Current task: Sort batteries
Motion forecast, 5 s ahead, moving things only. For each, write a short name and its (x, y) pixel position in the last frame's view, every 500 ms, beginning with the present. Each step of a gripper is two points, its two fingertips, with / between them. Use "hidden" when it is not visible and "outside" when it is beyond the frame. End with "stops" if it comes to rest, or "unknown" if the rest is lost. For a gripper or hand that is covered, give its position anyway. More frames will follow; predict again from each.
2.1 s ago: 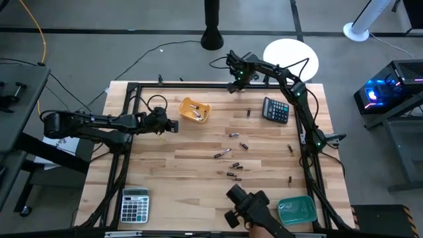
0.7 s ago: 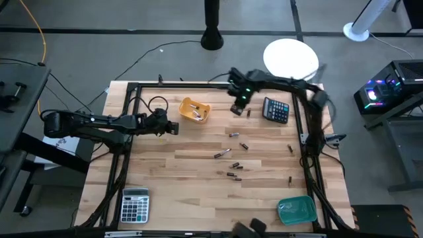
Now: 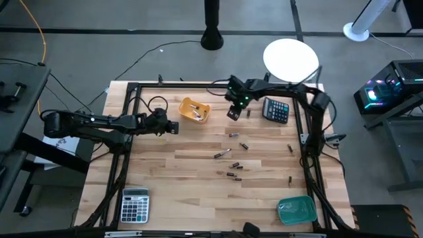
silver battery: (234, 135) (234, 135) (234, 135) (234, 135) (234, 135) (234, 135) (231, 133) (205, 117) (199, 115) stops
robot's left gripper: (175, 126)/(175, 126) (175, 126)/(175, 126) (177, 130)/(177, 130) (177, 132)/(177, 132) (177, 132)/(177, 132) (177, 130)/(177, 130) (177, 129)/(177, 129) (181, 128)/(181, 128) (182, 129)/(182, 129) (189, 135)/(189, 135) (187, 136)/(187, 136)
robot's right gripper: (232, 112)/(233, 109) (232, 122)/(233, 117) (222, 111)/(222, 111) (200, 110)/(201, 108) (227, 126)/(228, 120) (235, 139)/(235, 133) (232, 134)/(232, 133) (200, 105)/(201, 103) (207, 112)/(210, 105) (237, 148)/(236, 140) (230, 155)/(229, 147)

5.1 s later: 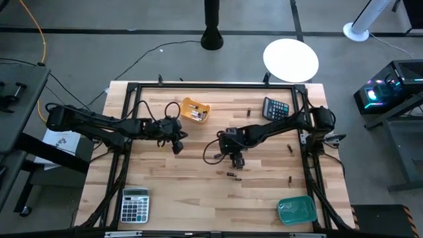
teal plastic tray: (297, 210) (297, 210) (297, 210) (297, 210) (297, 210) (297, 209) (292, 202) (269, 168) (258, 153) (255, 151) (256, 151)
silver battery: (226, 151) (215, 130) (204, 113) (197, 112) stops
black battery: (290, 180) (290, 180) (290, 180) (290, 180) (290, 180) hidden hidden (282, 155) hidden hidden hidden
robot's left gripper: (187, 135)/(187, 135) (189, 127)/(189, 127) (180, 117)/(180, 117) (180, 117)/(180, 117) (179, 117)/(179, 117) (178, 114)/(178, 114) stops
robot's right gripper: (229, 155)/(227, 147) (226, 145)/(226, 144) (202, 109)/(202, 108) (207, 114)/(208, 107) (263, 163)/(265, 158) (299, 208)/(299, 208) (288, 201)/(288, 201) (260, 170)/(260, 170) (246, 152)/(246, 152) (271, 147)/(271, 147) (270, 135)/(271, 135)

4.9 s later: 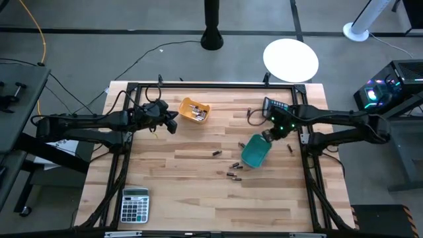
black battery: hidden (270, 136) (270, 136) (270, 133) (270, 128) hidden hidden hidden hidden (249, 153) (249, 153)
black battery: (249, 113) (249, 113) (249, 113) (249, 113) (249, 113) (249, 113) (249, 113) (249, 113) (249, 113) (250, 118) (252, 131)
robot's right gripper: (272, 139)/(272, 139) (270, 133)/(277, 133) (269, 134)/(277, 136) (268, 137)/(273, 138) (273, 128)/(274, 128) (260, 142)/(260, 142) (256, 148)/(260, 147) (247, 114)/(253, 115) (245, 113)/(251, 114) (251, 116)/(251, 116) (257, 146)/(257, 145)

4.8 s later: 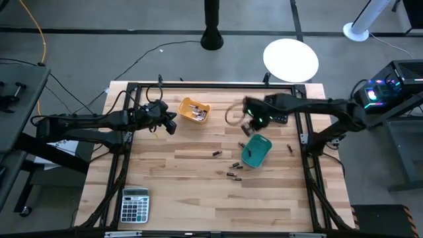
teal plastic tray: (256, 151) (256, 151) (256, 151) (256, 151) (255, 148) (251, 143) (251, 142) (251, 144) (254, 143) (260, 141) (265, 139)
black battery: (249, 153) hidden (249, 153) (250, 153) (248, 151) (244, 146) (248, 145) (252, 145) (256, 145) (261, 145) (265, 144)
black battery: (252, 131) hidden (263, 149) (263, 149) (258, 147) (256, 143) (256, 142) (256, 142) hidden hidden hidden
robot's right gripper: (253, 127)/(254, 127) (257, 150)/(260, 148) (280, 147)/(287, 143) (285, 149)/(291, 145) (288, 151)/(293, 146) (287, 150)/(289, 149) (286, 147)/(287, 147) (284, 138)/(284, 138) (259, 136)/(260, 135) (256, 139)/(259, 136) (279, 139)/(279, 139)

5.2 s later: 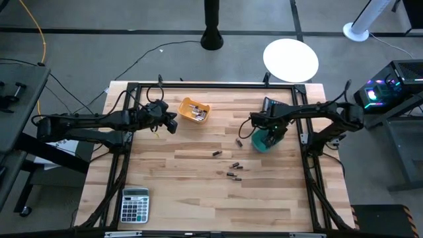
black battery: (217, 153) (217, 153) (217, 153) (217, 153) (217, 153) (217, 153) (217, 153) (225, 148) (239, 138) (252, 139) (260, 140)
black battery: (239, 143) (239, 143) (239, 143) hidden hidden hidden (270, 142) stops
robot's left gripper: (176, 114)/(176, 114) (176, 114)/(176, 114) (176, 115)/(176, 115) (176, 115)/(176, 115) (176, 115)/(176, 115) (191, 118)/(192, 121) (218, 133)/(220, 141) (215, 150)/(218, 157) (235, 138)/(236, 139) (252, 139)/(252, 140) (263, 134)/(263, 141)
robot's right gripper: (279, 136)/(279, 136) (244, 128)/(246, 127) (236, 143)/(241, 139) (236, 133)/(236, 132) (263, 133)/(265, 132) (267, 138)/(273, 136) (265, 126)/(272, 124) (267, 124)/(274, 121) (269, 123)/(275, 121) (259, 110)/(264, 109) (252, 105)/(257, 104)

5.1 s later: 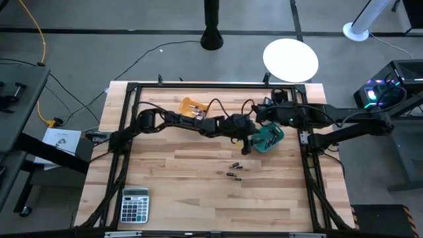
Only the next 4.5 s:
teal plastic tray: (268, 138) (268, 138) (268, 138) (254, 143) stops
black battery: (261, 140) (261, 140) (261, 140) (249, 144) stops
black battery: (268, 144) (268, 144) (268, 144) (255, 150) (251, 149) stops
black battery: (273, 141) (273, 141) (273, 141) (258, 145) (254, 147) (254, 147) (254, 147) (254, 147) (254, 147) hidden
black battery: (274, 139) (274, 139) (274, 139) (261, 143) (261, 143) hidden hidden hidden hidden hidden
black battery: (270, 142) (270, 142) (270, 142) (257, 139) (256, 141) (256, 141) (255, 141) (255, 141) (255, 141) hidden
black battery: (235, 165) (235, 165) (235, 165) (235, 165) (235, 165) (235, 164) (235, 164) (241, 156) (252, 141) (249, 145)
robot's left gripper: (261, 133)/(262, 141) (225, 125)/(227, 132) (207, 130)/(209, 134) (188, 144)/(190, 150) (204, 142)/(205, 149) (231, 157)/(232, 166) (231, 160)/(232, 169) (228, 159)/(228, 161) (249, 141)/(250, 144) (232, 140)/(233, 151)
robot's right gripper: (252, 106)/(257, 105) (283, 123)/(290, 124) (287, 127)/(287, 127) (260, 125)/(260, 125) (247, 120)/(247, 120) (259, 123)/(259, 123) (262, 123)/(262, 123) (264, 122)/(264, 122) (264, 119)/(264, 119) (251, 134)/(251, 134)

